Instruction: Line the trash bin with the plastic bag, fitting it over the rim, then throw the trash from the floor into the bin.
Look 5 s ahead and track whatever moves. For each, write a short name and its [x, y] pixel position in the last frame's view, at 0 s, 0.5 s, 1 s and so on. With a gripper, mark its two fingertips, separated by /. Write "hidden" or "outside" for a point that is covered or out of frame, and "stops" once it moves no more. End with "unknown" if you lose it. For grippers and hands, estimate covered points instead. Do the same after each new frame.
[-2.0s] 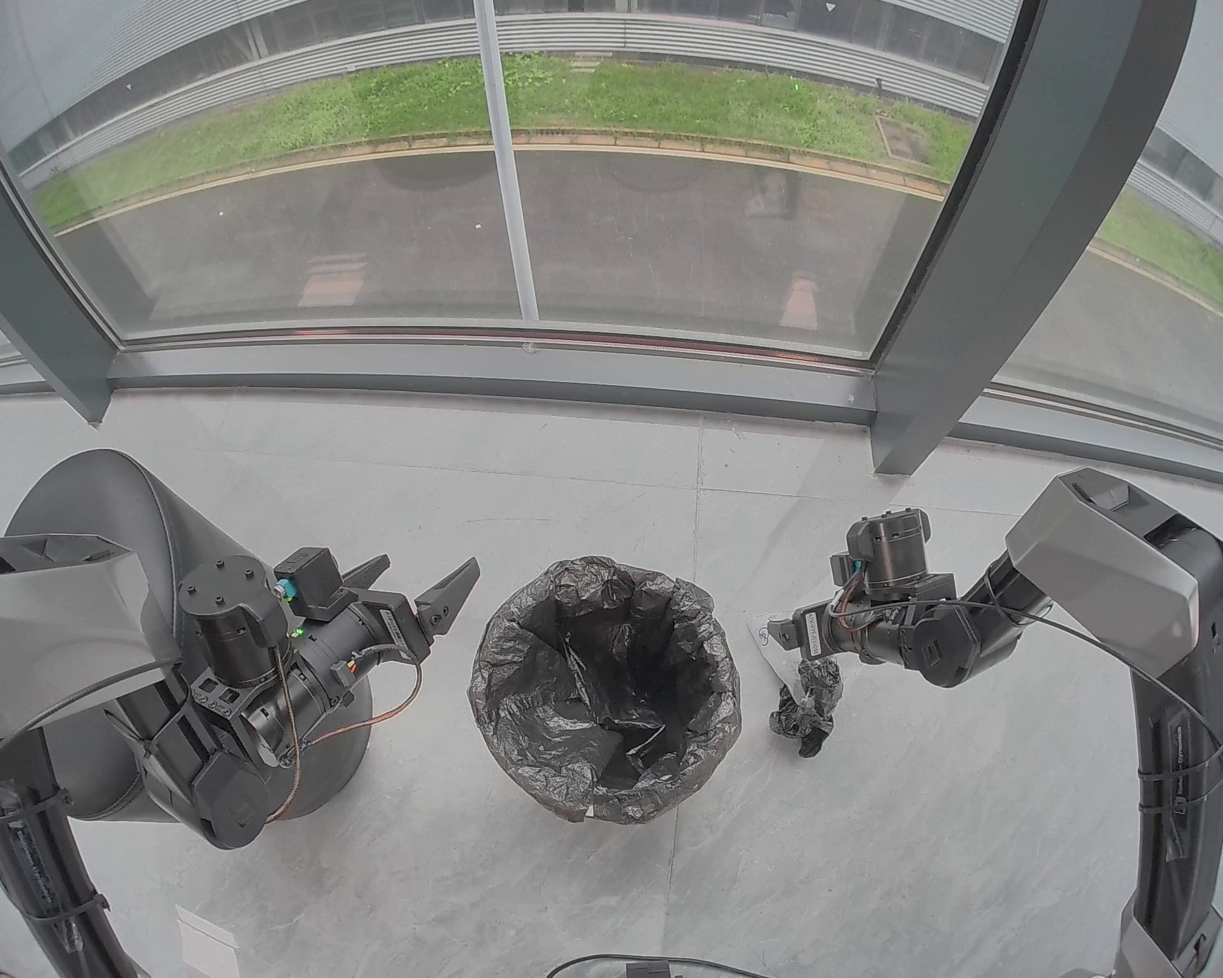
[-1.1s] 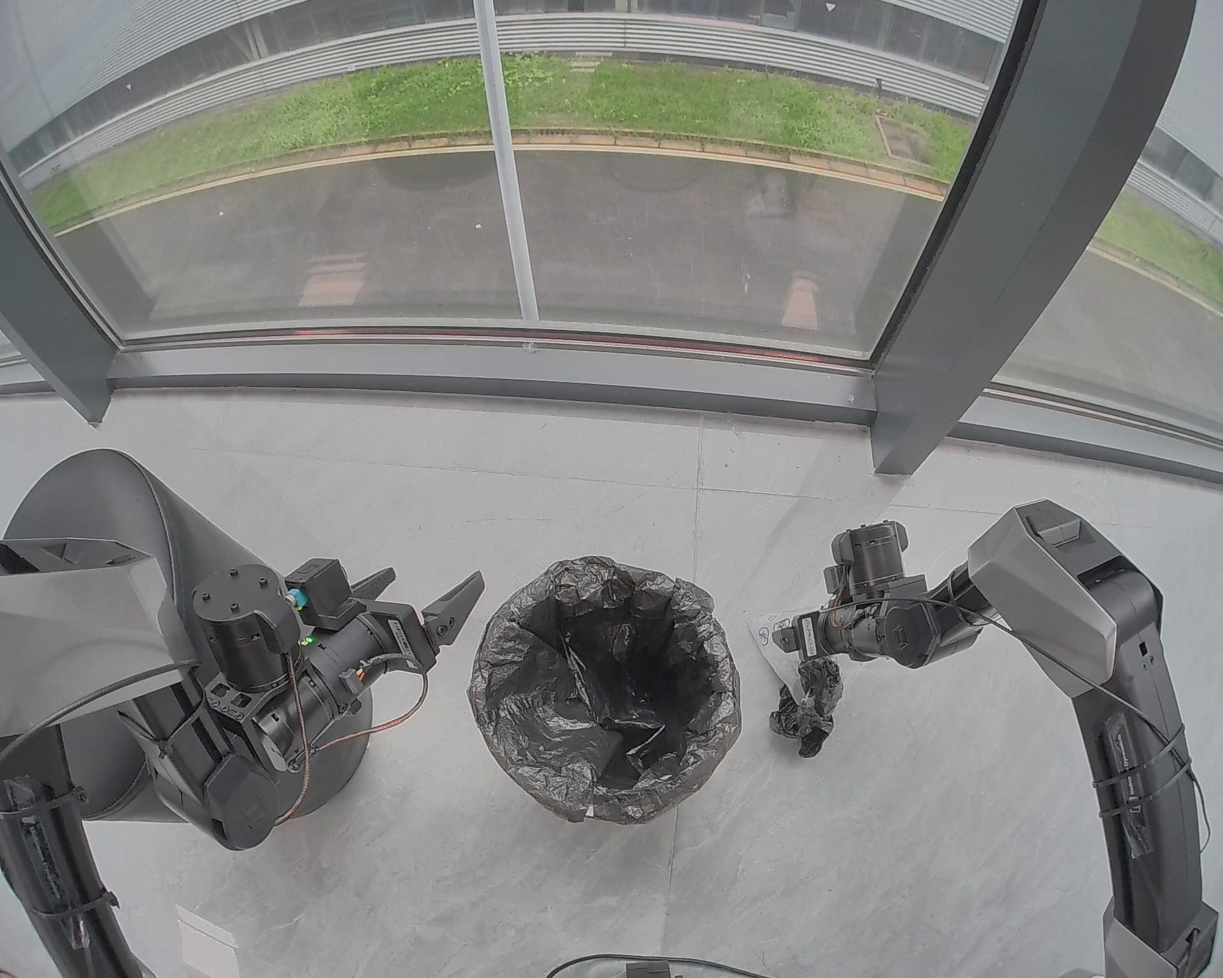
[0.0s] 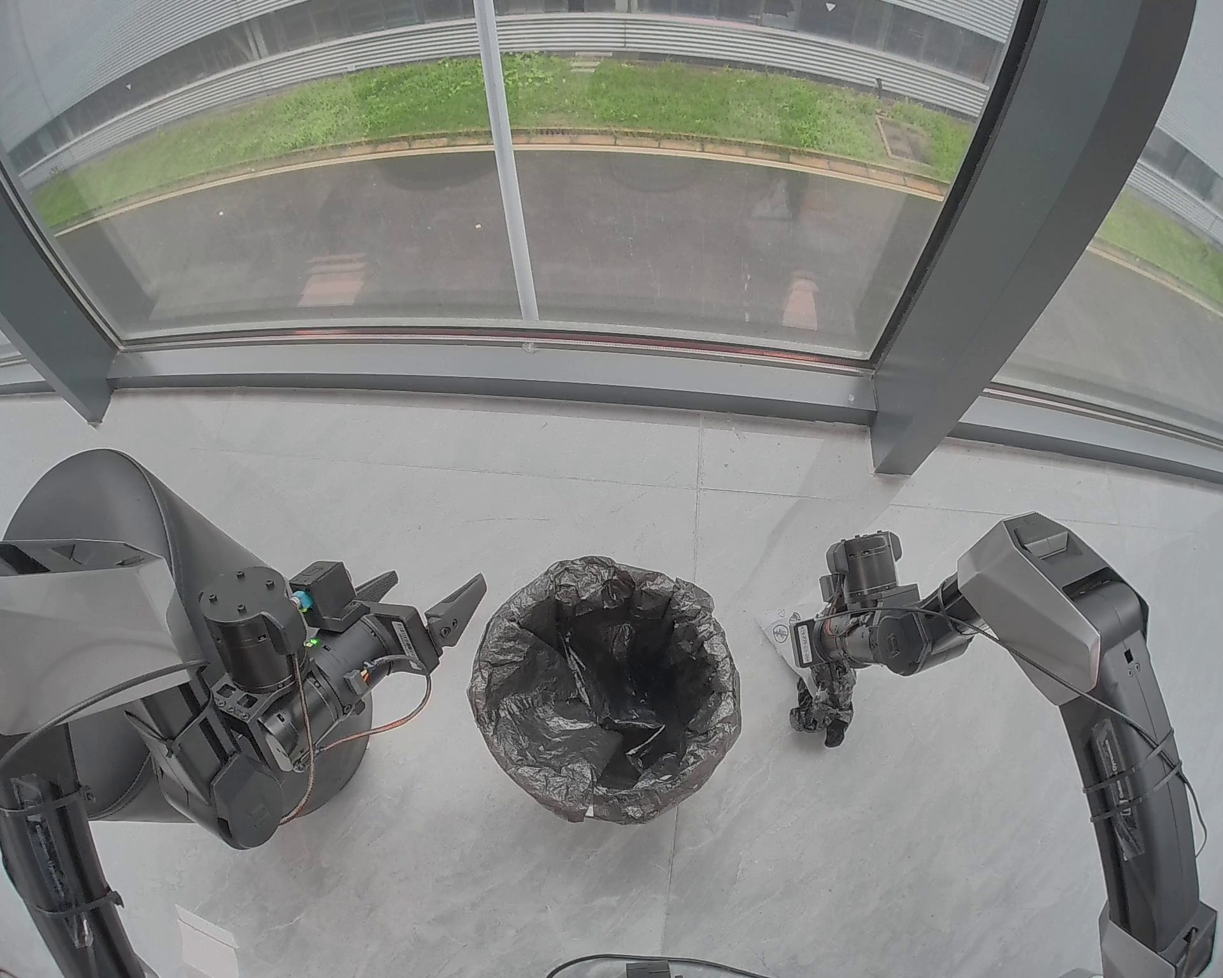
white printed plastic wrapper: [804, 646] [818, 598] [810, 453] [703, 510] [597, 567] [565, 611] [570, 636] [586, 652] [602, 669] [605, 674] [609, 679]
crumpled black plastic scrap: [824, 699] [837, 659] [841, 539] hidden hidden hidden hidden hidden hidden hidden hidden
robot's left gripper: [401, 587]/[483, 592] [401, 587]/[483, 591] [402, 588]/[484, 593] [403, 590]/[485, 595] [403, 589]/[485, 594] [404, 589]/[486, 595] [404, 590]/[486, 595] [404, 590]/[486, 595] [404, 590]/[486, 595] [401, 586]/[483, 590] [349, 610]/[447, 630]
robot's right gripper: [807, 638]/[811, 637] [821, 593]/[825, 592] [825, 451]/[830, 450] [750, 459]/[757, 458] [617, 576]/[624, 574] [584, 639]/[591, 636] [594, 657]/[603, 653] [544, 676]/[651, 629] [568, 714]/[668, 684] [500, 620]/[603, 617] [514, 642]/[610, 643]

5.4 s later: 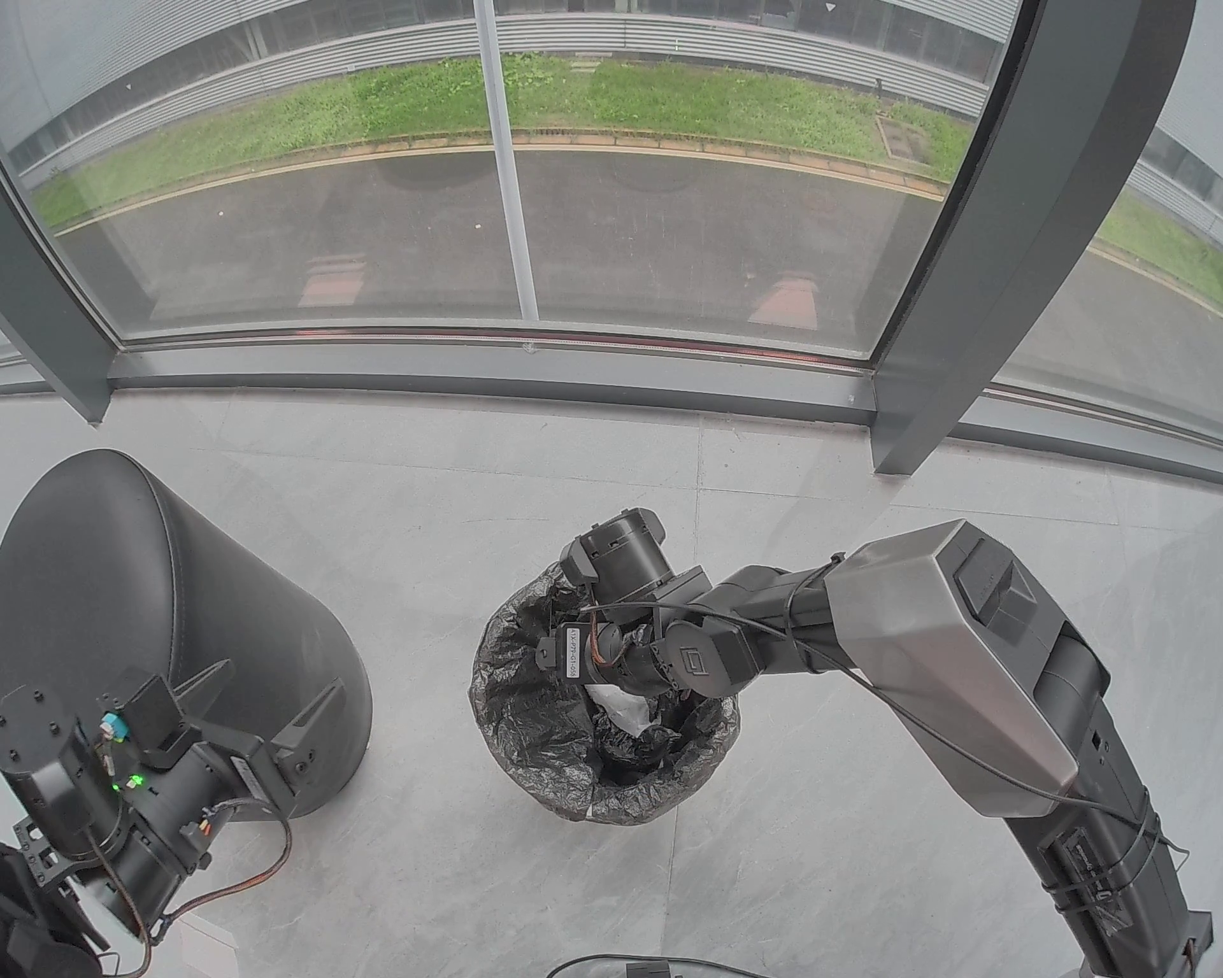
robot's left gripper: [240, 676]/[345, 696] [111, 705]/[209, 730] [44, 779]/[141, 821] outside/[62, 784] outside/[42, 793] [5, 814]/[88, 833] [48, 821]/[133, 866] [48, 826]/[130, 864] [60, 834]/[148, 880] stops
robot's right gripper: [545, 659]/[637, 661] [558, 673]/[646, 672] [574, 691]/[659, 688] [556, 625]/[650, 627] [570, 494]/[690, 513] [747, 349]/[869, 403] [1113, 398]/[1159, 424] outside [1182, 777]/outside [1180, 785]/outside [1175, 797]/outside

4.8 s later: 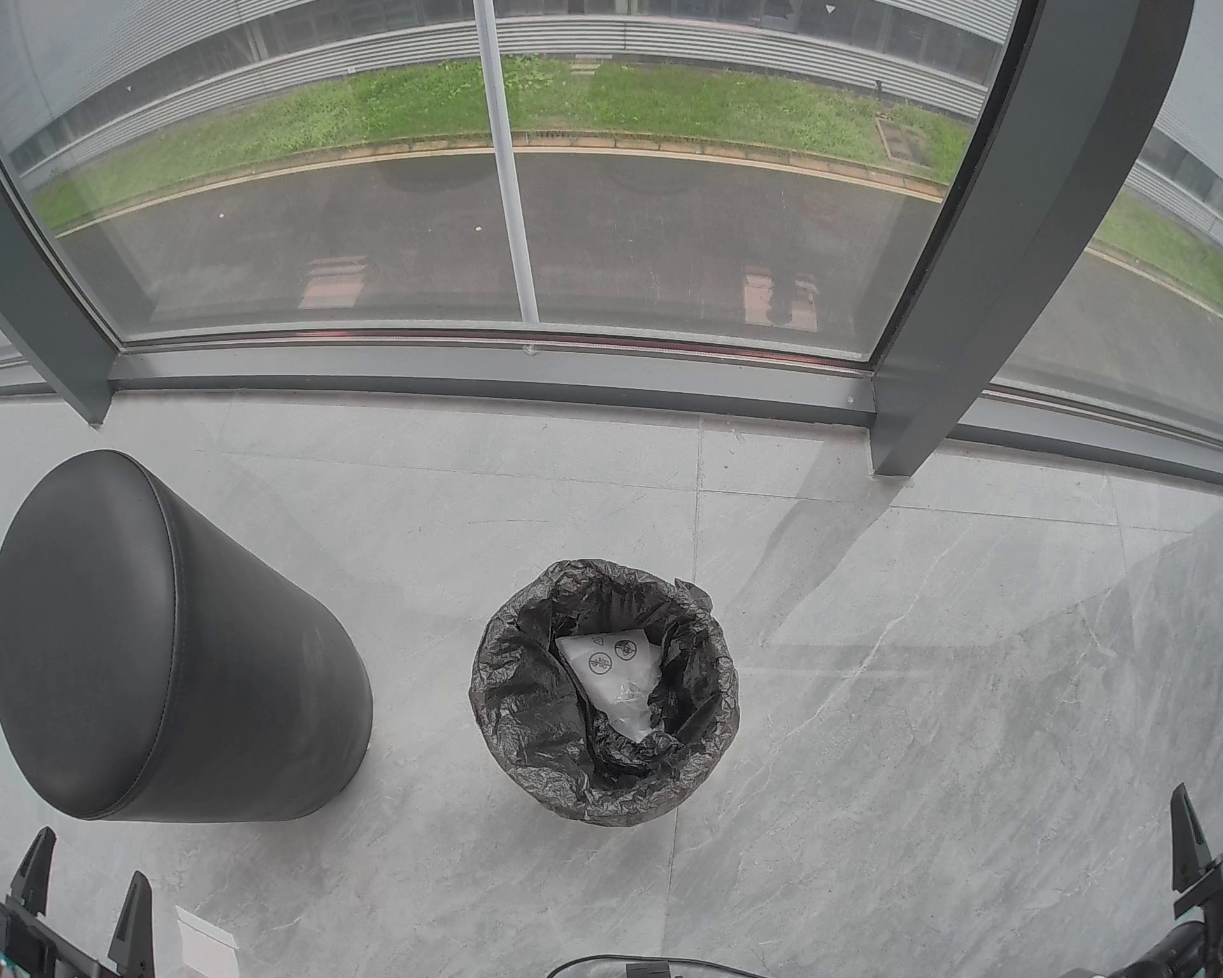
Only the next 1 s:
robot's right gripper: [1183, 787]/outside [1152, 822]/[1221, 771] [1150, 825]/[1215, 776]

